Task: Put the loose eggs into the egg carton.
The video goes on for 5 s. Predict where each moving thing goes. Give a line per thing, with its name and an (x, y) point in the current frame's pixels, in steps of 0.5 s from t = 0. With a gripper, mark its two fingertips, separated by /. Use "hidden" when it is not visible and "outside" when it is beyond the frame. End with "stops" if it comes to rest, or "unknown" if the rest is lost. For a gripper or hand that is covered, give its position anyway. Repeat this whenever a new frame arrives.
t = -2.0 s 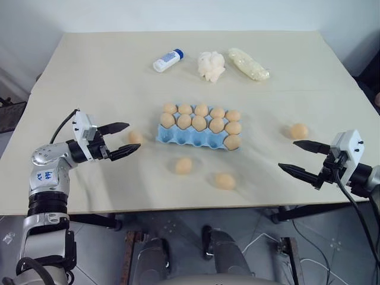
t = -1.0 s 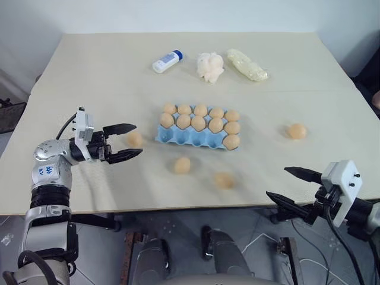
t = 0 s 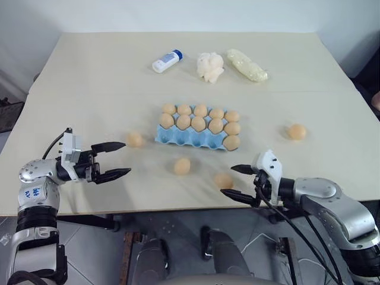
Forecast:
brown egg: (224, 181) (226, 158) (229, 135) (219, 138) (213, 140) (213, 140) (213, 140) (212, 139) stops
brown egg: (297, 131) (297, 131) (297, 131) (297, 131) hidden (297, 131) (295, 131) (294, 130) (293, 129) (244, 126) (195, 123)
left gripper: (126, 144)/(132, 169) (126, 142)/(133, 167) (127, 139)/(134, 164) (127, 138)/(134, 162) (127, 136)/(135, 160) (127, 132)/(135, 157) (128, 129)/(135, 154) (126, 129)/(135, 154) (125, 129)/(134, 154) (123, 130)/(133, 154) (121, 130)/(131, 155)
right gripper: (230, 168)/(220, 190) (231, 148)/(219, 165) (232, 127)/(218, 140) (223, 124)/(209, 142) (233, 114)/(216, 135) (306, 124)/(282, 142) (325, 116)/(298, 127) (311, 119)/(289, 126) (299, 125)/(284, 129) (251, 122)/(236, 129) (203, 118)/(189, 128)

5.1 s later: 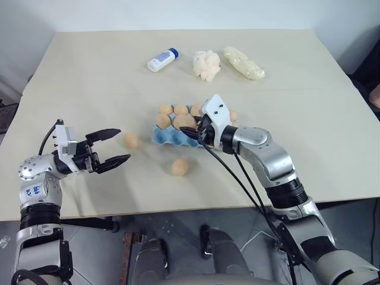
brown egg: (185, 123) (193, 138) (194, 140) stops
brown egg: (179, 167) (179, 167) (179, 167) (181, 167) (181, 167) (181, 167) (181, 167) (181, 167) (180, 154) (178, 138) (178, 133)
left gripper: (121, 131)/(131, 155) (119, 131)/(130, 155) (119, 129)/(130, 154) (112, 131)/(129, 156) (118, 146)/(141, 168) (158, 148)/(182, 167) (173, 147)/(192, 167) (183, 153)/(200, 170) (179, 142)/(197, 154) (174, 129)/(192, 135) (166, 128)/(183, 134)
right gripper: (193, 117)/(179, 128) (192, 119)/(179, 139) (201, 114)/(186, 137) (245, 130)/(240, 159) (261, 141)/(261, 171) (258, 139)/(258, 168) (257, 139)/(256, 167) (261, 141)/(259, 169) (262, 139)/(260, 166) (263, 136)/(260, 164) (264, 135)/(260, 162)

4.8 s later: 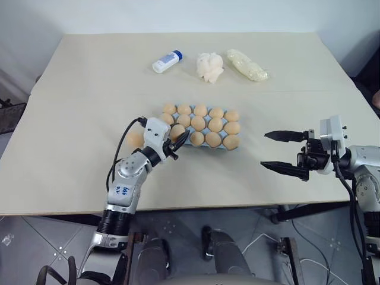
brown egg: (135, 140) (135, 140) (135, 140) (135, 140) (135, 137) (140, 126) (139, 114) (136, 118) (133, 121) (134, 122) (140, 118)
left gripper: (173, 125)/(190, 129) (155, 132)/(174, 141) (137, 138)/(157, 153) (117, 136)/(139, 149) (120, 132)/(140, 142) (133, 128)/(142, 132) (135, 120)/(142, 122) (132, 113)/(145, 118) (129, 107)/(149, 115) (133, 102)/(153, 111) (145, 103)/(159, 110)
right gripper: (264, 135)/(260, 163) (263, 134)/(259, 162) (262, 134)/(258, 161) (261, 132)/(258, 159) (259, 131)/(256, 157) (257, 131)/(254, 157) (257, 131)/(253, 158) (257, 133)/(253, 159) stops

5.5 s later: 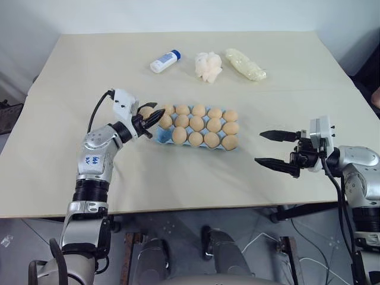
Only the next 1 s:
brown egg: (147, 115) (157, 125) (162, 134)
left gripper: (157, 103)/(165, 109) (167, 109)/(178, 120) (168, 111)/(185, 126)

